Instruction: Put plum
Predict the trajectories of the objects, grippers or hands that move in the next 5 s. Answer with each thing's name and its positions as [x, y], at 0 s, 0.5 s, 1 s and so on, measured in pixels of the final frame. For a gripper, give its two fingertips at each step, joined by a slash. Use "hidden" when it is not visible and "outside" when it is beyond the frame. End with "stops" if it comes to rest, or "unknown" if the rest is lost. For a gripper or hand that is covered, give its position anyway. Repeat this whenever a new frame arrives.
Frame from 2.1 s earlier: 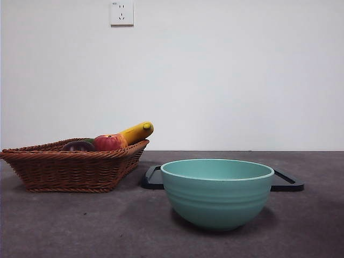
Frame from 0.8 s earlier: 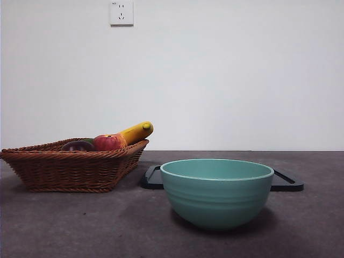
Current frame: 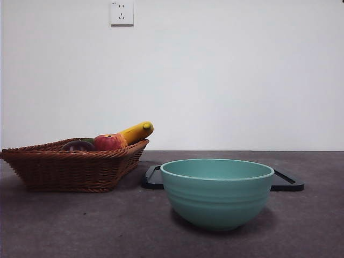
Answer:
dark purple plum: [78, 156] [78, 156] [78, 156] [78, 156] [78, 156] [78, 156] [78, 156] [104, 77] [199, 126] [217, 178] [218, 181]
left gripper: outside outside outside [6, 57]/[41, 25] [44, 95]/[81, 83] [62, 152]/[96, 150] [63, 158]/[94, 158] [90, 83]/[121, 80] [182, 133]/[220, 121] [198, 181]/[236, 180] [199, 184]/[238, 183]

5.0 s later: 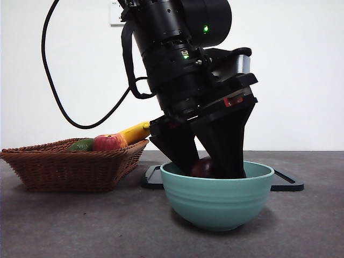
dark purple plum: [218, 181] [217, 186] [217, 187] [217, 187] [217, 187] [217, 187] [217, 187] [217, 187] [216, 185] [216, 183] [207, 134]
teal ribbed bowl: [217, 194] [217, 195] [217, 195] [217, 195] [217, 195] [217, 195] [217, 195] [217, 195] [216, 194] [215, 192] [207, 142]
left gripper: [199, 184]/[238, 183] [194, 178]/[245, 183] [166, 52]/[209, 23] [81, 43]/[102, 0] [56, 70]/[68, 0] stops
right gripper: outside outside outside outside [285, 0]/[315, 2] [272, 41]/[305, 59] [249, 109]/[281, 129] [239, 161]/[264, 165] [241, 177]/[257, 176] [244, 176]/[251, 175] [235, 131]/[241, 131]

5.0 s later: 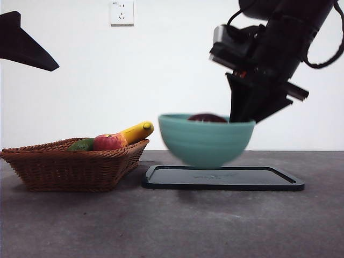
dark purple plum: [207, 132] [217, 111] [219, 138] [217, 157] stops
teal ribbed bowl: [206, 140] [217, 116] [219, 143] [217, 162] stops
left gripper: [57, 69]/[69, 0] [57, 69]/[69, 0] [57, 69]/[69, 0] [57, 69]/[69, 0] [57, 69]/[69, 0] [57, 69]/[69, 0] [57, 69]/[69, 0] [58, 68]/[70, 0] [60, 67]/[72, 0] [60, 67]/[72, 0] [72, 57]/[86, 0]
right gripper: [234, 130]/[241, 129] [242, 110]/[247, 111] [242, 137]/[247, 137] [240, 156]/[245, 157] [237, 147]/[248, 150] [244, 96]/[263, 102] [268, 17]/[288, 25] [301, 0]/[320, 7] [322, 0]/[341, 6] outside outside

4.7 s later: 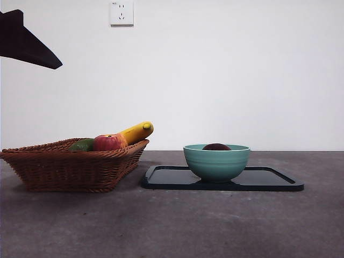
dark purple plum: [217, 157] [217, 157] [217, 157] [217, 157] [217, 157] [216, 157] [216, 157] [218, 158] [219, 126] [178, 37] [111, 41]
left gripper: [60, 67]/[72, 0] [79, 51]/[95, 0] [120, 30]/[146, 0] [175, 82]/[210, 59] [198, 128]/[233, 122] [201, 150]/[236, 149] [204, 153]/[237, 153] [207, 153]/[234, 154] [207, 122]/[231, 121] [165, 33]/[191, 33] [98, 38]/[125, 34]

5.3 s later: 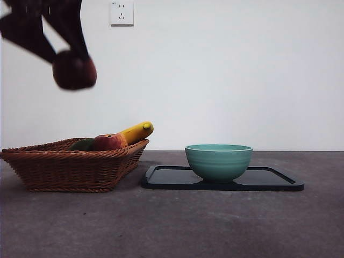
dark purple plum: [74, 70] [76, 146] [79, 156] stops
teal ribbed bowl: [219, 163] [219, 163] [219, 163] [219, 163] [219, 163] [219, 163] [219, 163] [219, 163] [219, 162] [223, 145] [232, 79]
left gripper: [60, 67]/[88, 61] [64, 142]/[90, 141] [59, 153]/[91, 152] [59, 69]/[89, 44] [42, 37]/[64, 0] stops
right gripper: outside outside outside outside outside outside [284, 32]/[310, 53] [243, 102]/[268, 113] [233, 148]/[254, 155] [247, 139]/[251, 140] [260, 71]/[264, 73]

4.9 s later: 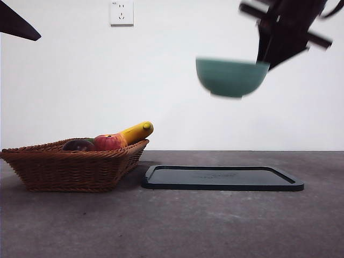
teal ribbed bowl: [232, 77] [235, 89] [219, 166] [214, 192] [215, 196] stops
left gripper: [39, 39]/[62, 0] [39, 39]/[62, 0] [39, 39]/[61, 0] [39, 39]/[61, 0] [38, 39]/[61, 0] [38, 39]/[61, 0] [38, 39]/[61, 0] [41, 32]/[57, 3] [46, 15]/[50, 8] [46, 15]/[50, 9] outside
right gripper: [258, 70]/[262, 72] [265, 75]/[272, 77] [248, 149]/[255, 150] [241, 175]/[252, 173] [235, 152]/[258, 153] [243, 67]/[272, 79] [275, 0]/[302, 20] [300, 0]/[318, 16] [310, 0]/[313, 4] stops

